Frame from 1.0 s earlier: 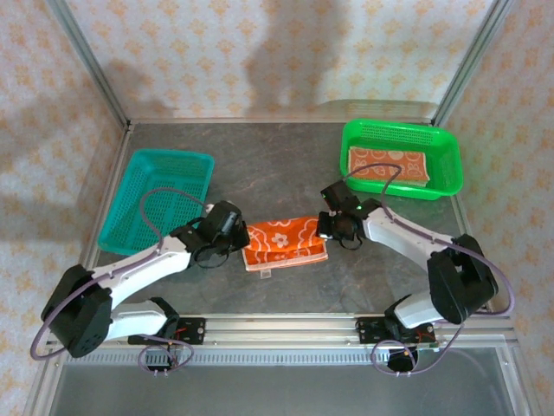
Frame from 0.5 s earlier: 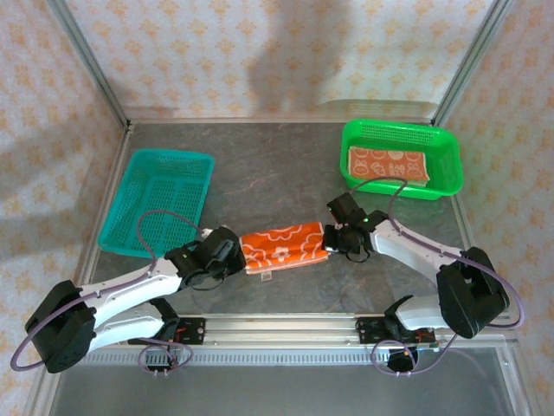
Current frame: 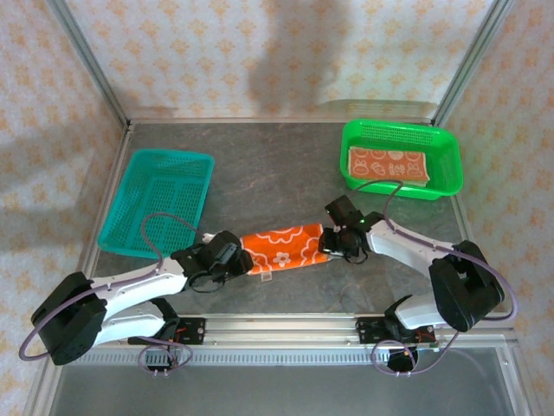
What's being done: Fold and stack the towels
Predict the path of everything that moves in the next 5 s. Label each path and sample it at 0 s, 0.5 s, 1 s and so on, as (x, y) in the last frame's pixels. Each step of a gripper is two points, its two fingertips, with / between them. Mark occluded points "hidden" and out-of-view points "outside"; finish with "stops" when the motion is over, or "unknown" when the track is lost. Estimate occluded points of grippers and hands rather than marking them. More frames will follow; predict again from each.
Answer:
orange towel with white flower pattern: (283, 249) (282, 249) (282, 249) (281, 249) (302, 218) (323, 186) (340, 163) (352, 152) (362, 150) (373, 152) (381, 158)
robot's left gripper: (234, 268)/(248, 262) (239, 260)/(248, 257) (240, 260)/(245, 258) (241, 260)/(244, 259) (241, 257)/(247, 255) (231, 236)/(257, 228) (226, 235)/(253, 227) (222, 236)/(250, 227) stops
robot's right gripper: (323, 248)/(333, 250) (313, 242)/(325, 243) (307, 242)/(322, 242) (309, 245)/(324, 244) (314, 241)/(315, 241) (332, 174)/(332, 174) (357, 136)/(357, 136) (378, 129)/(378, 129) (396, 134)/(396, 134) (405, 139)/(405, 139) (406, 141)/(406, 141)

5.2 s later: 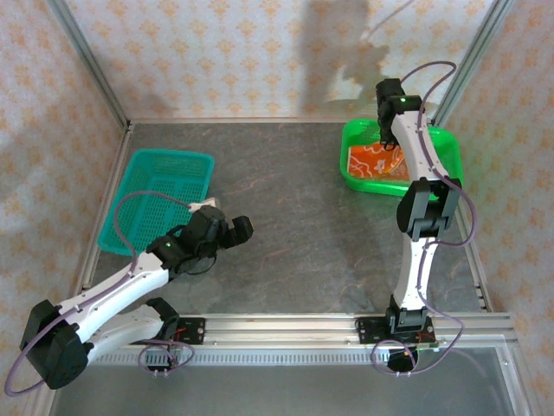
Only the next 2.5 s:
robot's left gripper: (219, 234)/(247, 225) (217, 236)/(245, 226) (203, 237)/(232, 227) (160, 219)/(193, 208) (149, 207)/(180, 201) (162, 202)/(192, 197)
robot's right gripper: (406, 141)/(406, 141) (406, 139)/(425, 141) (385, 151)/(418, 158) (364, 196)/(393, 206) (380, 202)/(410, 211) (375, 188)/(405, 195)

